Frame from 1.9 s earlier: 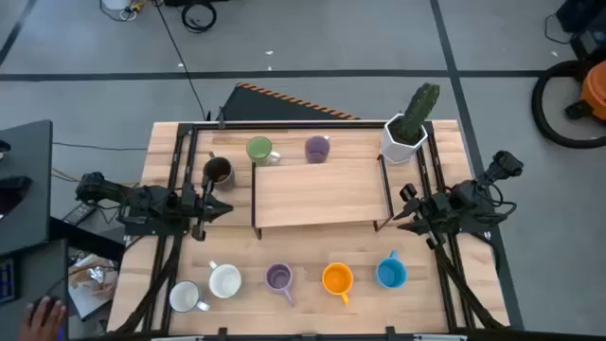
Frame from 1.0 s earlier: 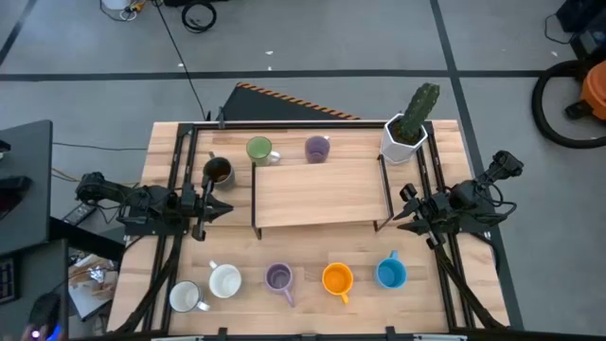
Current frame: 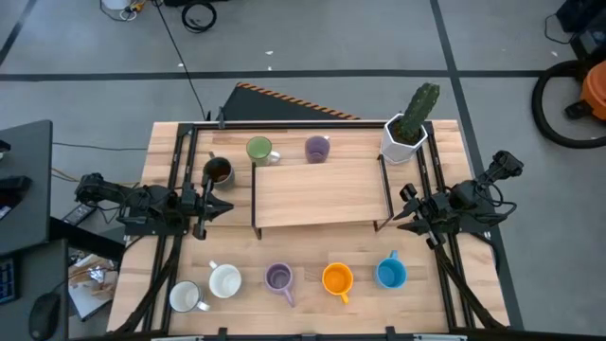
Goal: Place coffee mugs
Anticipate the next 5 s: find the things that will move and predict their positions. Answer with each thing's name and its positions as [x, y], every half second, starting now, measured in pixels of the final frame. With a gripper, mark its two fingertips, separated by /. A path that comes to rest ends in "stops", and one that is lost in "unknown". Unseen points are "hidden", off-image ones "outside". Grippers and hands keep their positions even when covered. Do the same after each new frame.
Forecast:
robot's left gripper: [234, 206]/[234, 208] [234, 206]/[234, 208] [233, 205]/[233, 207] [232, 204]/[232, 206] [224, 194]/[224, 194] [228, 185]/[228, 186] [227, 177]/[231, 183] [216, 186]/[221, 195] [221, 183]/[226, 193] [225, 177]/[226, 188] [222, 175]/[224, 185]
robot's right gripper: [397, 227]/[393, 220] [397, 227]/[393, 220] [396, 217]/[394, 209] [410, 209]/[408, 200] [402, 169]/[404, 162] [386, 155]/[390, 149] [364, 158]/[367, 151] [356, 166]/[359, 158] [356, 163]/[358, 155] [354, 170]/[355, 162] [349, 172]/[350, 164]

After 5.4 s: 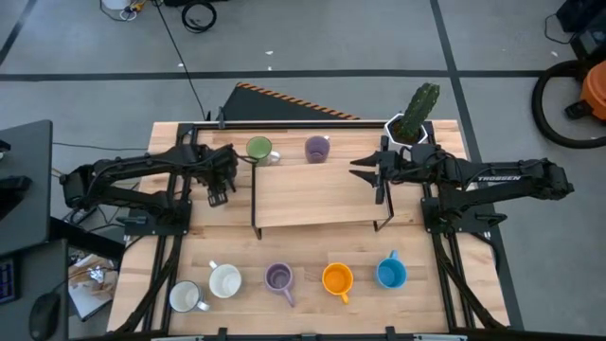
dark gray mug: [219, 173] [219, 172] [219, 170] [226, 159] [234, 147] [245, 139] [274, 145] [302, 151] [328, 158] [340, 164] [316, 171]
robot's left gripper: [221, 178]/[223, 188] [222, 180]/[224, 185] [221, 180]/[222, 182] [219, 172]/[220, 174] [223, 155]/[224, 157] [248, 145]/[249, 148] [276, 157]/[276, 160] [299, 165]/[299, 167] [323, 163]/[323, 166] [338, 170]/[338, 173] [315, 180]/[315, 183]
robot's right gripper: [349, 170]/[350, 162] [349, 170]/[350, 162] [348, 169]/[350, 162] [349, 169]/[350, 161] [349, 168]/[350, 161] [349, 168]/[350, 161] [356, 163]/[357, 156] [368, 160]/[370, 153] [374, 160]/[375, 153] [379, 157]/[381, 150] [379, 160]/[381, 153]

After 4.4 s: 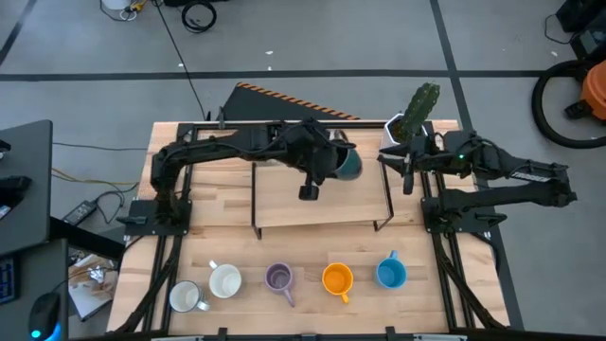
dark gray mug: [345, 163] [321, 170] [309, 171] stops
robot's left gripper: [337, 172]/[336, 174] [323, 178]/[322, 180] [305, 181]/[305, 184] [308, 180]/[307, 185] [315, 173]/[312, 185] [303, 167]/[301, 180] [283, 164]/[283, 176] [276, 169]/[277, 179] [288, 178]/[289, 187] [290, 178]/[292, 192] [298, 175]/[300, 193]
robot's right gripper: [376, 158]/[378, 151] [380, 160]/[382, 153] [375, 161]/[377, 153] [374, 163]/[375, 156] [366, 168]/[367, 161] [358, 173]/[359, 166] [342, 173]/[343, 165] [337, 169]/[337, 161] [338, 173]/[339, 161] stops

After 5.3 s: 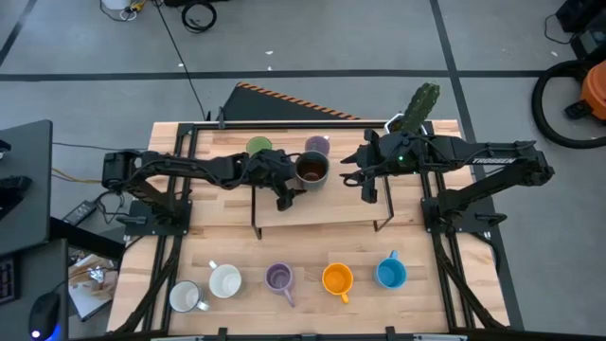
dark gray mug: [312, 170] [317, 170] [318, 170] [326, 170] [333, 169] [340, 168] [344, 168] [349, 166] [354, 164] [358, 163] [361, 163]
robot's left gripper: [303, 174]/[306, 191] [306, 172]/[309, 190] [308, 173]/[310, 191] [312, 172]/[314, 190] [319, 171]/[321, 189] [322, 168]/[324, 187] [327, 165]/[329, 184] [331, 159]/[334, 178] [335, 159]/[338, 178] [345, 160]/[347, 178] [346, 159]/[348, 178]
robot's right gripper: [339, 176]/[340, 163] [340, 176]/[341, 163] [338, 173]/[339, 161] [344, 178]/[345, 166] [350, 180]/[352, 169] [356, 181]/[358, 170] [359, 179]/[361, 168] [366, 175]/[368, 164] [370, 175]/[372, 164] [374, 176]/[376, 166] [377, 174]/[379, 164]

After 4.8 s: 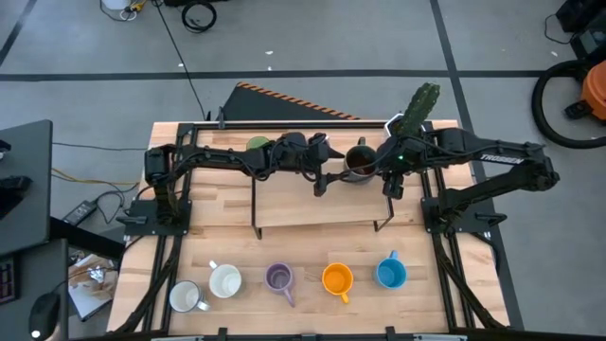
robot's left gripper: [346, 159]/[347, 178] [347, 159]/[348, 178] [335, 148]/[338, 166] [303, 139]/[306, 157] [275, 133]/[279, 146] [262, 127]/[266, 134] [252, 127]/[258, 134] [245, 133]/[250, 140] [237, 141]/[239, 150] [246, 146]/[244, 160] [252, 151]/[248, 163]
robot's right gripper: [376, 175]/[379, 164] [381, 175]/[384, 165] [385, 167]/[389, 156] [383, 161]/[388, 151] [378, 167]/[382, 157] [378, 169]/[382, 158] [385, 167]/[388, 156] [377, 169]/[379, 158] [370, 169]/[373, 158] stops

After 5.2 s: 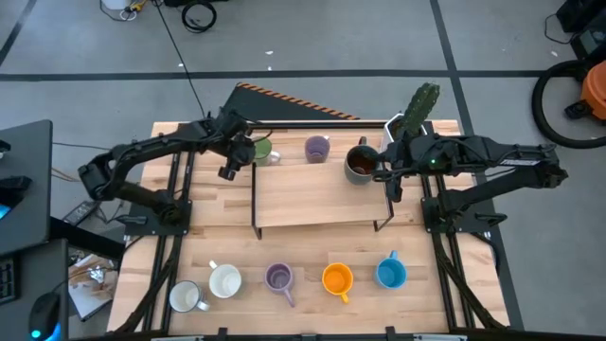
green mug with white handle: [260, 152] [256, 151] [252, 150] [247, 150] [256, 152] [265, 153] [274, 155] [277, 164] [279, 168] stops
robot's left gripper: [253, 152]/[249, 164] [253, 153]/[249, 162] [250, 158]/[249, 160] [243, 158]/[243, 159] [241, 150]/[241, 151] [256, 142]/[256, 142] [269, 163]/[269, 164] [278, 175]/[278, 176] [278, 175]/[278, 178] [285, 168]/[284, 180] [284, 166]/[281, 179]

